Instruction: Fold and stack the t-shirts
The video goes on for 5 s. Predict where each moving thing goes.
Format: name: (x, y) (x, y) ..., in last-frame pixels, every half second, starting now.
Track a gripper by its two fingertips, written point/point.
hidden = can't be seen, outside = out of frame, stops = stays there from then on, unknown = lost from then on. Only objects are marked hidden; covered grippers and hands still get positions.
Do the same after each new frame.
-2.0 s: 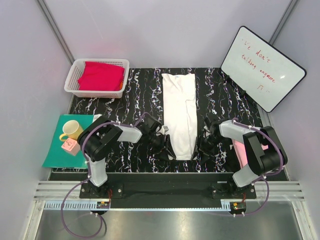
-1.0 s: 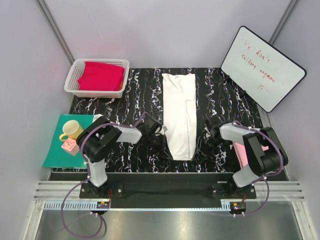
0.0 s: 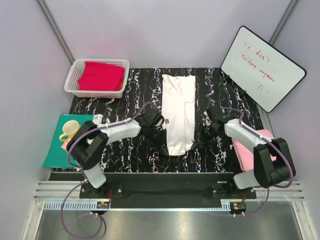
white t-shirt: (178, 114) (178, 109) (178, 103) stops
robot's left gripper: (168, 154)/(168, 154) (173, 130)/(173, 130) (166, 114)/(172, 112) (160, 112)/(173, 108) (160, 115)/(166, 114) (164, 103)/(170, 103) (162, 97)/(171, 95) (163, 105)/(172, 103) (166, 99)/(173, 98) (173, 103)/(173, 103) (164, 100)/(164, 100)
robot's right gripper: (192, 148)/(192, 148) (191, 129)/(191, 129) (187, 110)/(187, 110) (184, 107)/(190, 108) (186, 104)/(200, 107) (185, 113)/(199, 117) (185, 115)/(198, 119) (186, 115)/(199, 120) (187, 115)/(200, 120) (190, 113)/(203, 119) (190, 113)/(204, 119)

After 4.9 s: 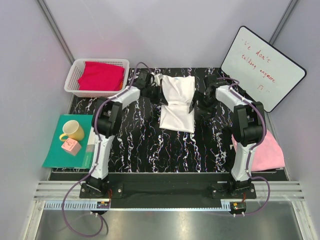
white t-shirt: (178, 104) (173, 102) (173, 102) (173, 102) (171, 102) (161, 117) (162, 110) (160, 104) (157, 103) (152, 99) (152, 99)
robot's left gripper: (167, 104)/(167, 104) (158, 98)/(168, 96) (146, 105)/(157, 104) (148, 119)/(155, 117) (157, 126)/(157, 126) (151, 144)/(151, 144) (151, 126)/(151, 126) (150, 105)/(150, 105) (146, 98)/(146, 98) (138, 87)/(148, 79) (136, 95)/(146, 87)
robot's right gripper: (190, 113)/(204, 119) (188, 113)/(202, 119) (183, 121)/(194, 129) (175, 126)/(179, 128) (178, 128)/(178, 128) (183, 137)/(183, 137) (183, 124)/(183, 124) (177, 100)/(177, 100) (168, 91)/(172, 93) (167, 86)/(179, 89) (169, 97)/(182, 100)

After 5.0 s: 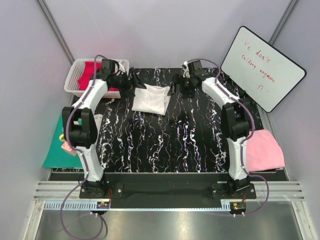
white t-shirt: (152, 99) (152, 99) (152, 99) (153, 98) (157, 96) (161, 95) (162, 94) (160, 95) (164, 108) (179, 135) (194, 142)
robot's left gripper: (136, 95)/(146, 87) (135, 106)/(145, 99) (134, 108)/(144, 101) (133, 112)/(144, 105) (132, 113)/(143, 107) (132, 115)/(143, 109) (132, 117)/(143, 111) (132, 117)/(143, 111) (132, 117)/(144, 111) (135, 112)/(146, 107) (146, 119)/(158, 115)
robot's right gripper: (168, 95)/(181, 98) (159, 86)/(171, 87) (161, 89)/(163, 89) (163, 92)/(163, 92) (172, 79)/(172, 79) (175, 85)/(183, 88) (173, 87)/(184, 91) (173, 92)/(175, 93) (179, 105)/(179, 105) (197, 133)/(197, 133) (200, 127)/(216, 126)

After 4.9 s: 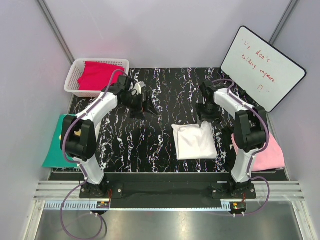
white t-shirt: (194, 142) (194, 142) (194, 142) (194, 142) (192, 141) (191, 138) (199, 137) (222, 137) (239, 139) (250, 141) (253, 142)
robot's left gripper: (145, 119)/(157, 114) (147, 121)/(158, 117) (148, 123)/(159, 119) (147, 125)/(159, 121) (147, 125)/(159, 121) (147, 124)/(158, 121) (147, 123)/(159, 120) (148, 124)/(159, 121) (150, 122)/(161, 119) stops
robot's right gripper: (201, 127)/(214, 126) (201, 130)/(218, 132) (201, 143)/(216, 152) (204, 144)/(217, 153) (202, 141)/(215, 149) (198, 137)/(198, 137) (208, 133)/(208, 133) (230, 132)/(230, 132) (250, 136)/(250, 136) (265, 141)/(265, 141) (268, 143)/(268, 143)

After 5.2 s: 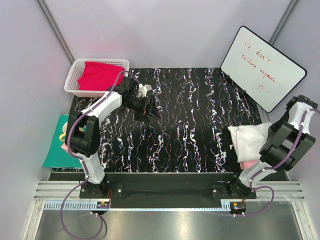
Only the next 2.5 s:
robot's right gripper: (269, 143)/(269, 143) (266, 135)/(281, 147) (260, 120)/(272, 135) (247, 125)/(247, 125) (230, 134)/(230, 134) (225, 137)/(225, 137)

